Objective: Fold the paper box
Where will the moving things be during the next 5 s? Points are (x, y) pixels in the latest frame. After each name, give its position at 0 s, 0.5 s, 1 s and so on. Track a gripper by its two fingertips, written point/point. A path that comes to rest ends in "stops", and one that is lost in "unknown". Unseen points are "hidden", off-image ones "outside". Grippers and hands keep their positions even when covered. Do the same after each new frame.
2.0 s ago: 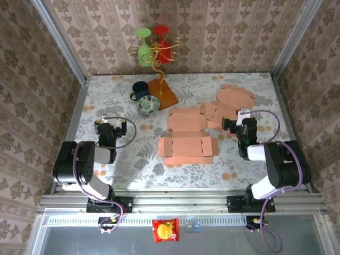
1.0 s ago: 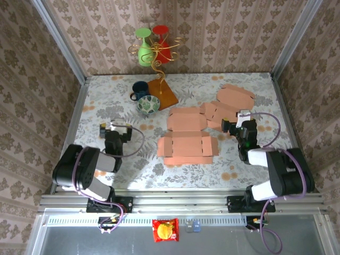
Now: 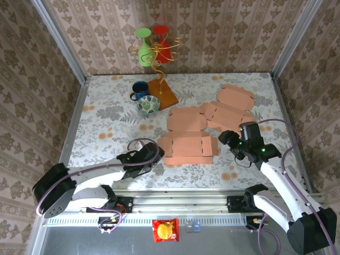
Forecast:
pink paper box: (188, 137) (188, 137) (188, 136) (187, 134) (186, 128) (186, 127) (186, 126) (186, 125) (186, 123) (192, 108) (199, 122)
robot's left gripper: (153, 160)/(160, 152) (161, 158)/(164, 150) (164, 156)/(166, 150) (166, 151)/(166, 151) (168, 141)/(168, 141) (169, 139)/(169, 138) (170, 138)/(170, 138) (170, 137)/(170, 137) (170, 138)/(170, 137) (154, 134)/(157, 122) (127, 129)/(132, 117)
robot's right gripper: (221, 138)/(231, 148) (213, 142)/(222, 152) (211, 143)/(220, 153) (210, 144)/(218, 155) (198, 148)/(204, 159) (195, 141)/(198, 150) (193, 137)/(195, 145) (193, 137)/(194, 141) (193, 135)/(193, 135) (191, 104)/(191, 104) (200, 113)/(200, 113)

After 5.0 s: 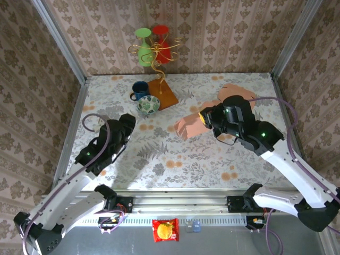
pink paper box: (199, 122) (187, 137) (182, 140) (181, 138) (181, 137) (182, 136) (183, 136) (183, 137) stops
robot's left gripper: (127, 129)/(132, 118) (130, 136)/(139, 127) (127, 148)/(137, 144) (136, 147)/(140, 147) (142, 143)/(146, 143) (153, 144)/(156, 145) (157, 139)/(160, 141) (160, 138)/(163, 140) (160, 136)/(164, 139) (160, 134)/(165, 137) (158, 132)/(165, 135)
robot's right gripper: (200, 114)/(200, 114) (181, 116)/(181, 117) (171, 119)/(172, 119) (171, 123)/(171, 123) stops

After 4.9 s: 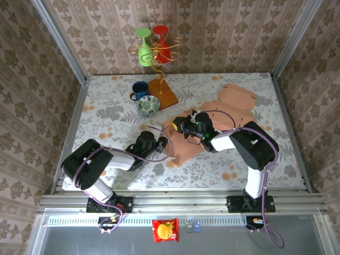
pink paper box: (184, 139) (183, 139) (183, 140) (179, 135) (174, 128) (171, 125) (171, 125) (171, 126) (171, 129) (174, 134) (177, 135)
robot's left gripper: (159, 133)/(166, 136) (160, 131)/(165, 133) (161, 130)/(163, 131) (162, 126)/(163, 126) (157, 117)/(158, 117) (158, 115)/(159, 115) (159, 119)/(159, 119) (159, 119)/(160, 119) (161, 122)/(161, 121) (161, 126)/(162, 126) (161, 128)/(162, 128)
robot's right gripper: (171, 122)/(171, 122) (171, 122)/(171, 123) (171, 121)/(172, 121) (174, 118)/(177, 127) (206, 88)/(211, 97) (201, 106)/(206, 109) (194, 106)/(198, 108) (186, 109)/(191, 109) (184, 113)/(189, 113) (186, 119)/(190, 118) (190, 118)/(191, 118)

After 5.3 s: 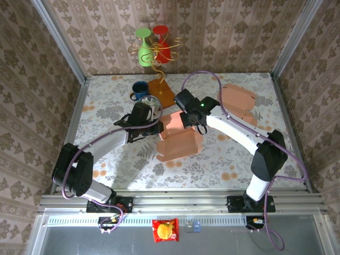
pink paper box: (179, 135) (179, 135) (182, 135) (181, 135) (180, 139) (179, 144) (179, 146) (179, 146) (180, 145) (180, 144) (180, 147)
robot's left gripper: (162, 128)/(163, 128) (163, 128)/(164, 128) (165, 126)/(166, 125) (164, 127)/(165, 127) (165, 128)/(166, 128) (166, 138)/(167, 138) (164, 142)/(169, 141) (163, 140)/(168, 140) (165, 142)/(166, 142) stops
robot's right gripper: (192, 118)/(192, 118) (190, 117)/(194, 116) (195, 113)/(196, 112) (193, 115)/(201, 113) (195, 117)/(195, 117) (195, 130)/(196, 130) (196, 132)/(197, 132) stops

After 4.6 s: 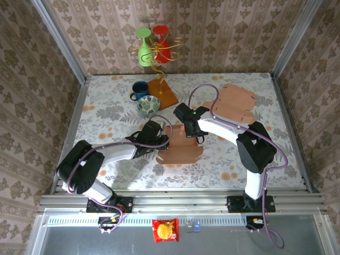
robot's left gripper: (167, 141)/(168, 141) (167, 142)/(168, 142) (166, 143)/(167, 143) (166, 142)/(168, 142) (165, 142)/(168, 142) (163, 133)/(169, 133) (165, 133)/(167, 134) (166, 133)/(167, 133) (166, 134)/(166, 134) (164, 135)/(169, 136) (166, 132)/(174, 133)

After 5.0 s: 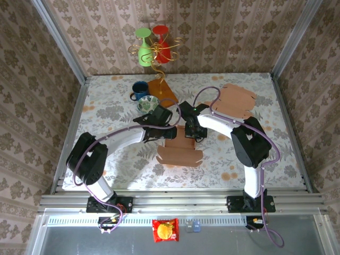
pink paper box: (180, 146) (178, 145) (176, 145) (178, 142) (186, 135) (186, 134) (186, 136) (187, 136) stops
robot's left gripper: (166, 132)/(174, 133) (167, 130)/(175, 131) (164, 130)/(174, 131) (161, 125)/(173, 126) (141, 115)/(153, 113) (155, 143)/(163, 141) (166, 140)/(173, 137) (167, 137)/(174, 134) (167, 135)/(175, 132) stops
robot's right gripper: (195, 137)/(196, 137) (195, 138)/(196, 138) (193, 139)/(194, 139) (196, 141)/(197, 142) (204, 144)/(205, 145) (198, 149)/(199, 149) (193, 149)/(195, 153) (193, 140)/(197, 150) (181, 116)/(191, 120) (175, 127)/(185, 128) (175, 128)/(179, 128)

